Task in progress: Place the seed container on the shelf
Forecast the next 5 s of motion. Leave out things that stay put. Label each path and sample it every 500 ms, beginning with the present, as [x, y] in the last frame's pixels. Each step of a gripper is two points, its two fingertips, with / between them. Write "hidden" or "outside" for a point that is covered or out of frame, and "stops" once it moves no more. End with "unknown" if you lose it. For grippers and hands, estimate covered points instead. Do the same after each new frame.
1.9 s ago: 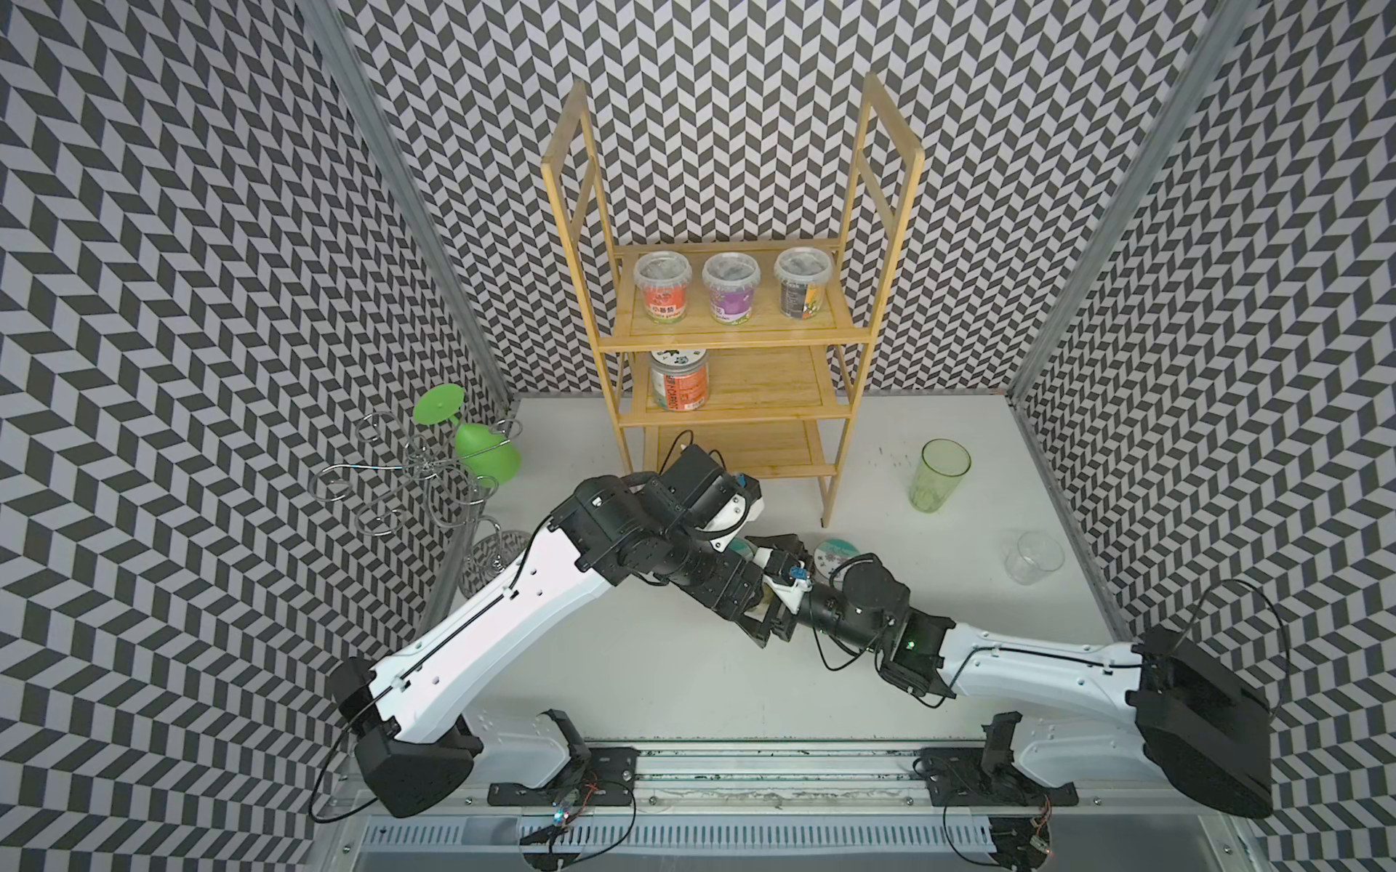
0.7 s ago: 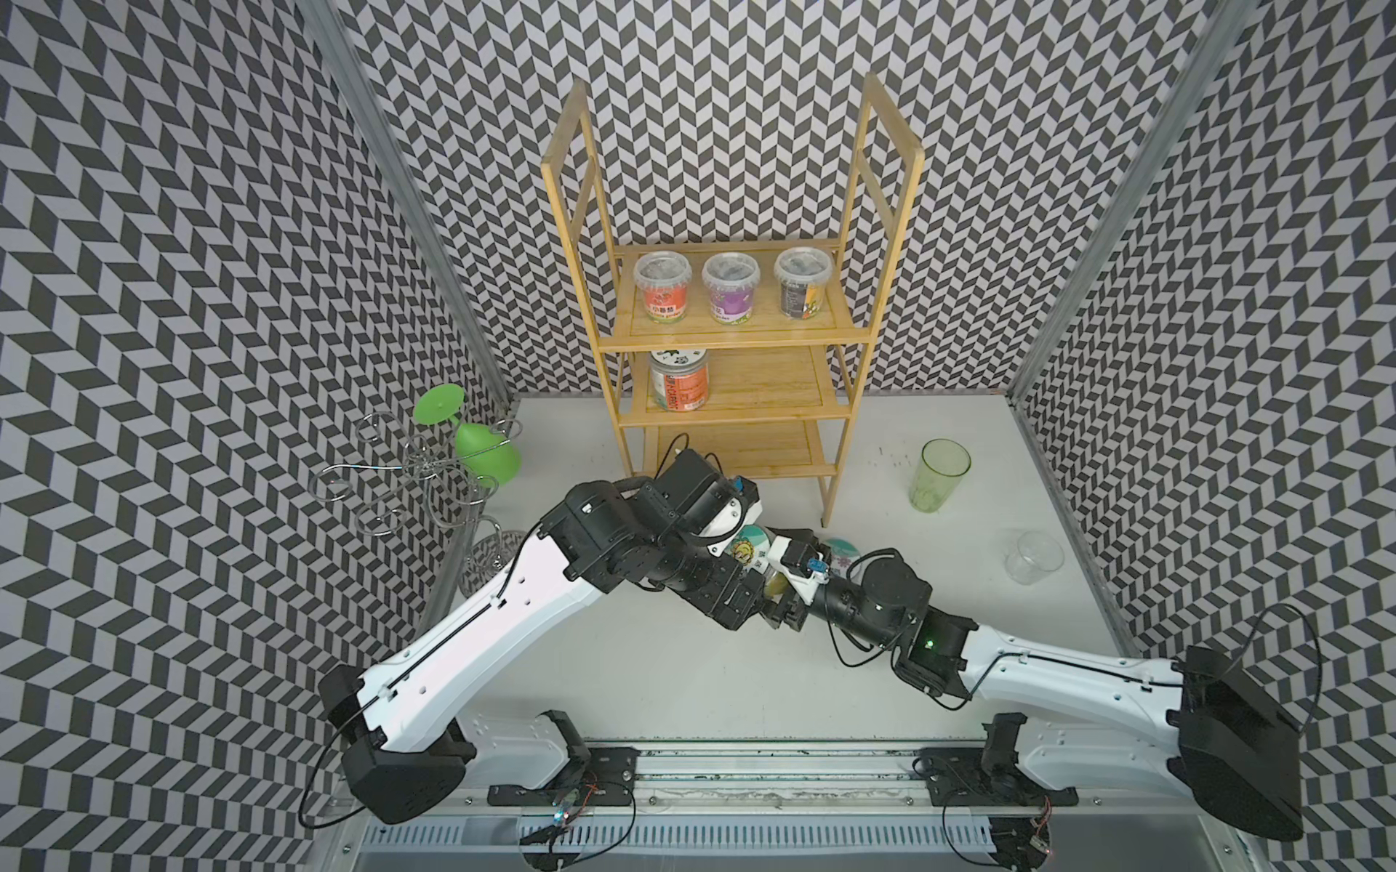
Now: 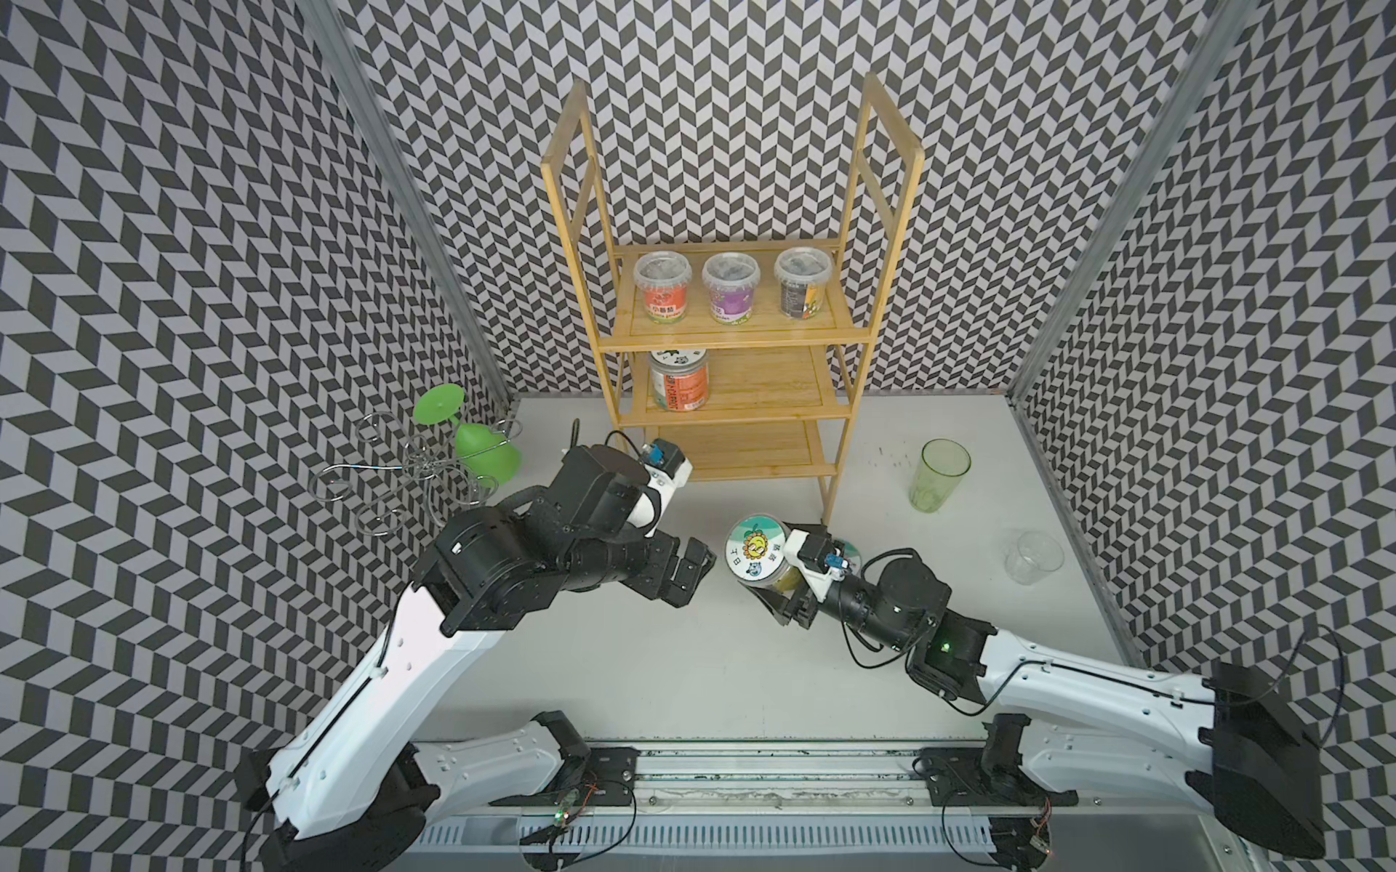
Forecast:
yellow-label seed container: [763, 558] [771, 484] [772, 426] [764, 394] [754, 381] stops
robot's left gripper: [649, 528]/[711, 560] [573, 502]/[646, 498] [559, 510]/[629, 499] [553, 511]/[624, 499] [552, 511]/[623, 498] [552, 510]/[623, 498] [553, 511]/[624, 499] stops
robot's right gripper: [740, 575]/[769, 526] [741, 504]/[781, 464] [734, 439]/[782, 416] [729, 409]/[778, 392] [721, 389]/[771, 377] [725, 387]/[775, 378] [725, 393]/[774, 386] [726, 393]/[777, 387] [723, 392]/[782, 385] stops

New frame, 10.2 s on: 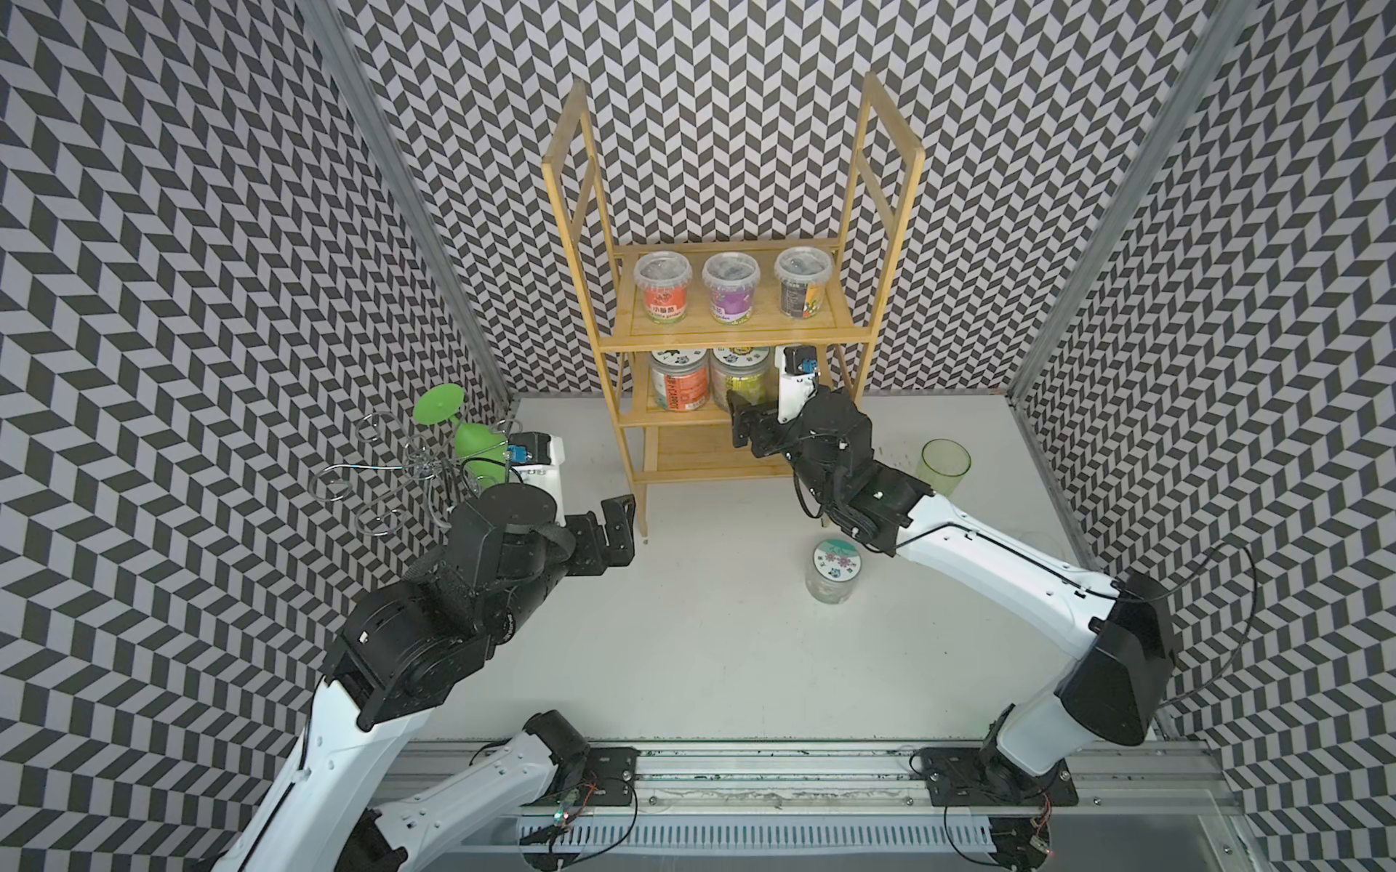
robot's left gripper: [560, 504]/[634, 500] [559, 505]/[633, 501] [557, 505]/[631, 501] [557, 506]/[631, 502] [558, 506]/[632, 503] [561, 504]/[636, 502] [564, 504]/[638, 504] [580, 506]/[648, 510] [644, 520]/[697, 537] [737, 571]/[791, 609] [792, 575]/[847, 616]
robot's right gripper: [731, 393]/[787, 381] [736, 394]/[780, 384] [731, 388]/[774, 378] [728, 384]/[772, 374] [736, 394]/[785, 382] [771, 395]/[821, 384] [781, 417]/[829, 404] [800, 464]/[847, 452] [860, 494]/[912, 504] [915, 496]/[965, 521] [952, 498]/[1000, 527]

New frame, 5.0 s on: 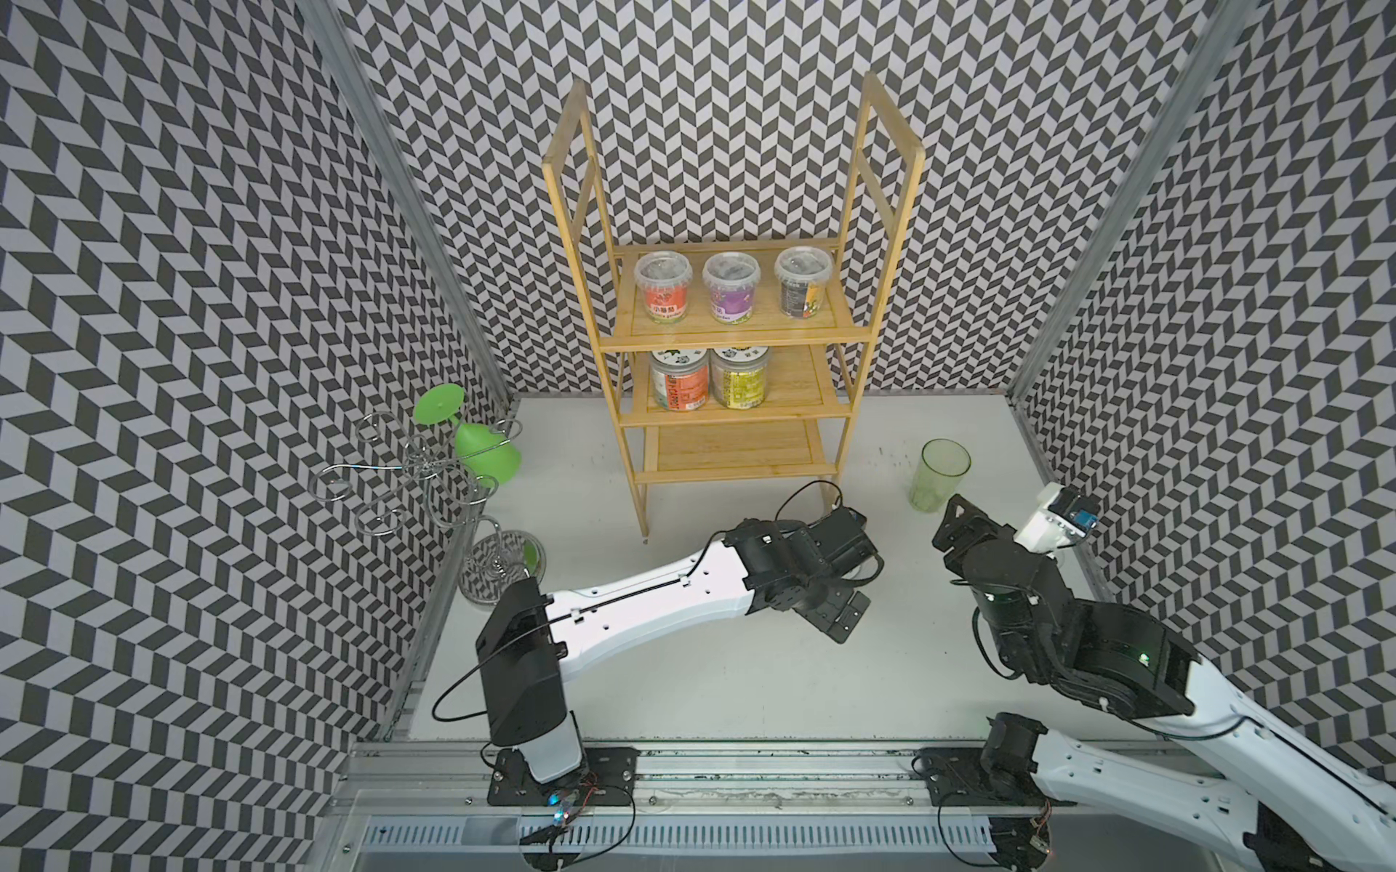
pink-label seed container: hidden hidden [833, 569] [833, 569] [833, 569] [832, 569] [829, 571] [816, 565] [776, 561] [750, 556] [744, 552]
robot's left gripper: [796, 574]/[851, 614] [837, 561]/[894, 592] [813, 556]/[869, 583] [809, 551]/[863, 576] [814, 550]/[868, 575] [814, 555]/[863, 579] [814, 556]/[859, 579] [795, 547]/[846, 572] [741, 542]/[797, 567] [708, 541]/[766, 560] [702, 536]/[759, 555]
robot's right gripper: [955, 498]/[1002, 527] [972, 501]/[1018, 531] [976, 505]/[1022, 535] [983, 509]/[1027, 540] [988, 510]/[1032, 541] [996, 511]/[1039, 541] [995, 510]/[1040, 538] [953, 498]/[1014, 506] [889, 515]/[944, 488] [833, 595]/[873, 530] [774, 640]/[811, 566]

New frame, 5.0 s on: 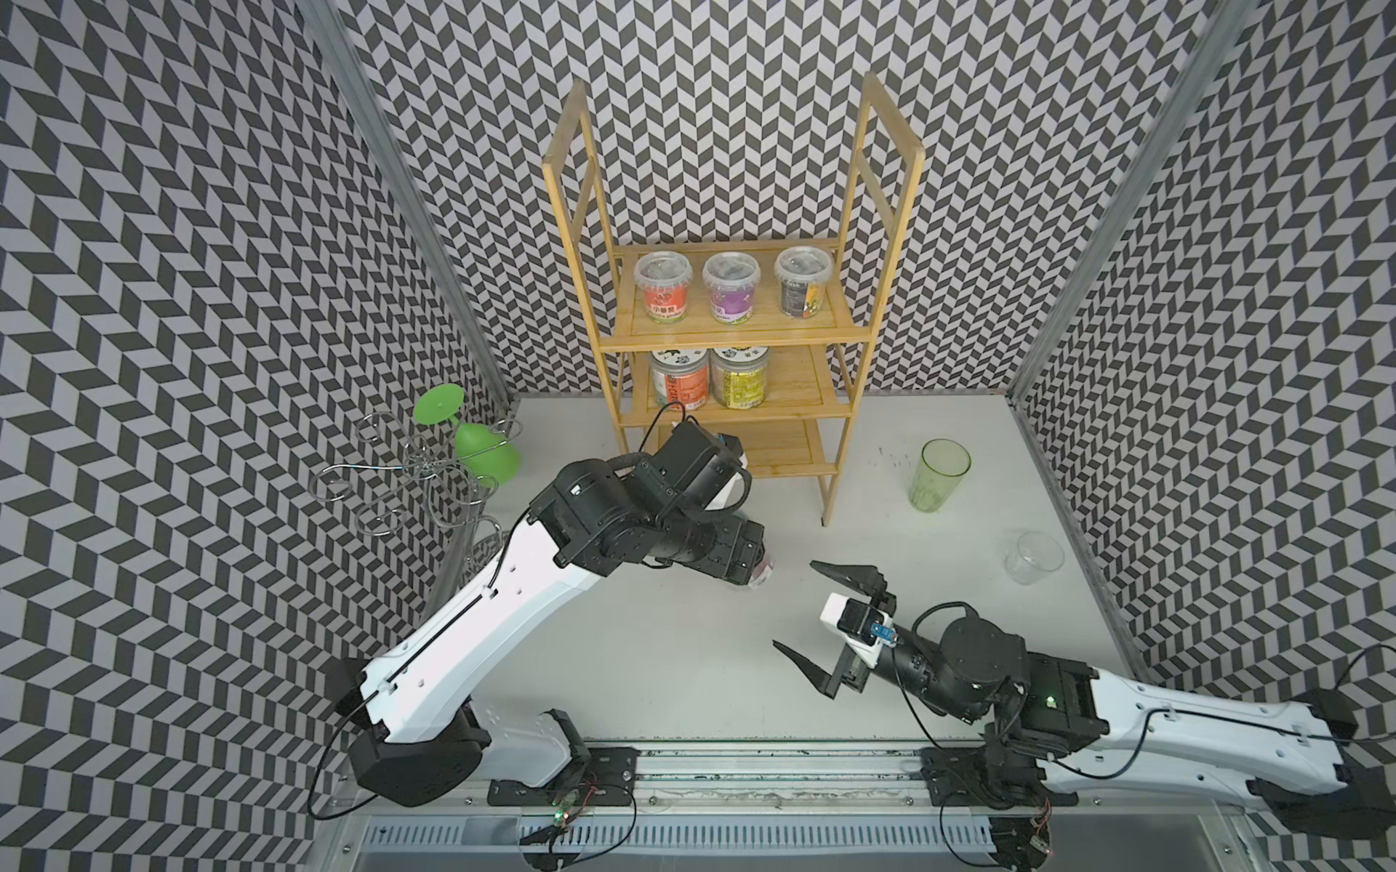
pink-label seed container: [744, 552] [746, 554] [748, 554] [752, 556] [754, 556] [760, 563] [763, 565] [769, 561] [775, 554] [779, 542] [784, 509]
robot's left gripper: [702, 536]/[759, 555] [706, 538]/[762, 560] [710, 539]/[764, 565] [713, 541]/[766, 568] [714, 541]/[767, 569] [724, 539]/[776, 575] [730, 546]/[780, 586] [739, 546]/[789, 584] [734, 551]/[792, 594] [722, 534]/[782, 579] [631, 477]/[704, 501]
robot's right gripper: [775, 643]/[811, 568] [755, 610]/[801, 546] [736, 604]/[777, 540] [730, 593]/[769, 530] [725, 588]/[761, 524] [724, 586]/[755, 521] [724, 593]/[754, 528] [736, 592]/[766, 527] [744, 586]/[771, 525] [747, 576]/[776, 518] [759, 536]/[801, 495]

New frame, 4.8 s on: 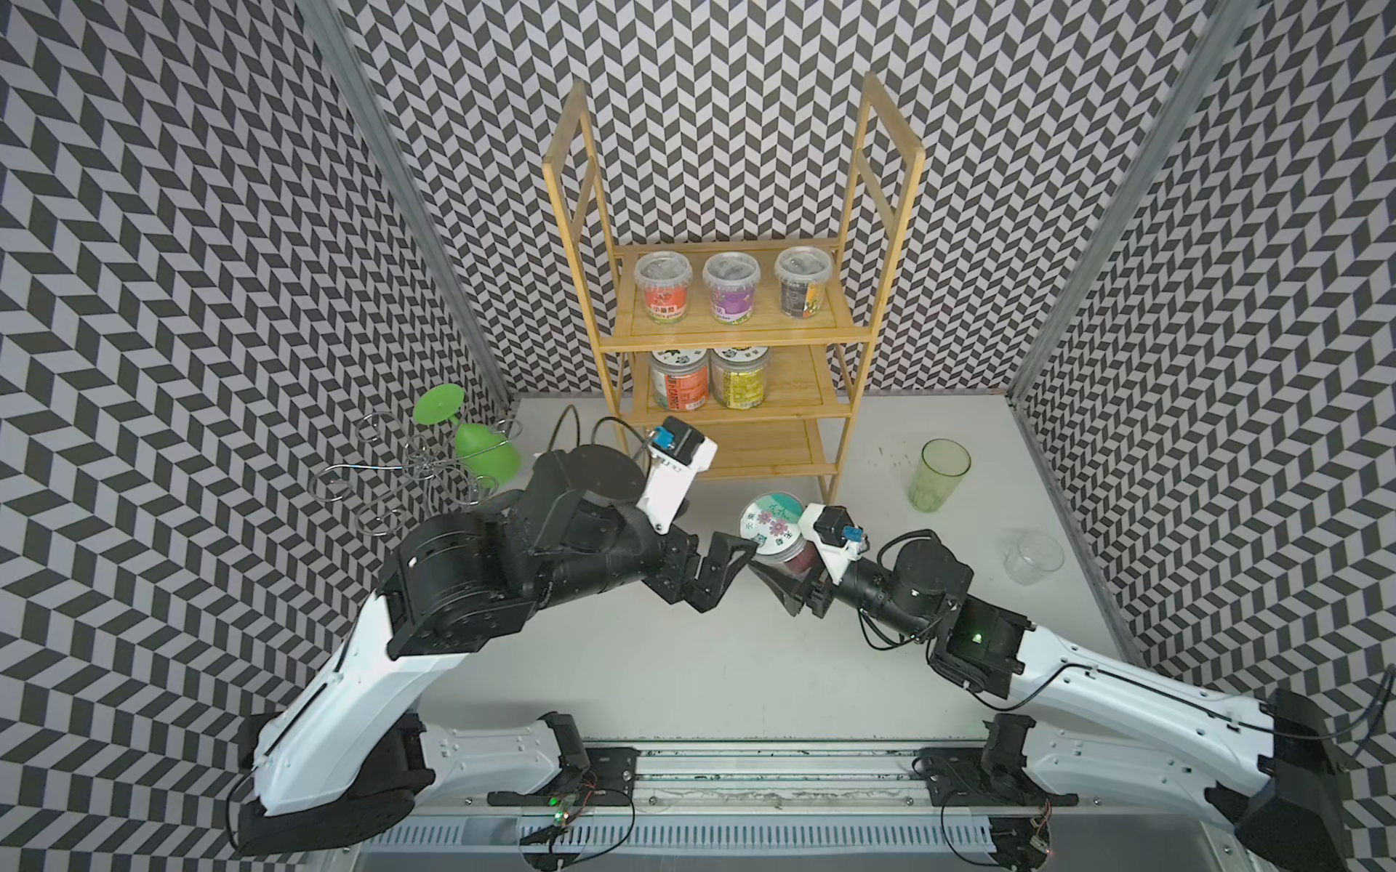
pink-label seed container: [779, 534] [791, 471] [800, 415] [799, 390] [803, 380] stops
robot's left gripper: [688, 506]/[752, 547] [579, 462]/[657, 466] [546, 462]/[624, 458] stops
robot's right gripper: [751, 561]/[786, 510] [766, 472]/[819, 445] [764, 428]/[821, 413] [769, 401]/[827, 390] [775, 390]/[832, 381] [775, 380]/[832, 373] stops

